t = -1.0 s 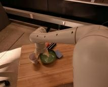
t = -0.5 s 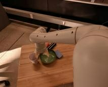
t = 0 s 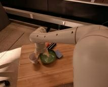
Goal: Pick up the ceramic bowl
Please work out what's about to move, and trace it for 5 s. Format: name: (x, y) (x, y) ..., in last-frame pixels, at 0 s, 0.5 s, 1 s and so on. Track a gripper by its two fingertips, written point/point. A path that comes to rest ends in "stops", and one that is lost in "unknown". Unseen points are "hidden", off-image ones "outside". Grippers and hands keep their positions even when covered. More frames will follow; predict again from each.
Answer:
robot's right gripper: (38, 57)/(48, 56) (38, 57)/(48, 56) (38, 57)/(48, 56) (38, 57)/(48, 56) (39, 54)/(49, 53) (47, 44)/(57, 43) (48, 45)/(58, 45) (48, 49)/(57, 49) (49, 52)/(57, 52) (49, 52)/(58, 52) (50, 52)/(59, 51)

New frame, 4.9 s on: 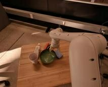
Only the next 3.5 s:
green ceramic bowl: (48, 57) (48, 57) (48, 57) (46, 57) (45, 53) (45, 51) (45, 49) (45, 48)
small white bottle: (37, 50) (37, 50) (37, 50) (37, 50) (36, 49) (35, 49) stops
robot's right gripper: (50, 52)/(59, 51) (49, 53)/(58, 52) (49, 55)/(57, 53) (51, 54)/(54, 54) (51, 52)/(52, 51) (51, 48)/(51, 48) (50, 45)/(51, 45) (50, 45)/(51, 45)

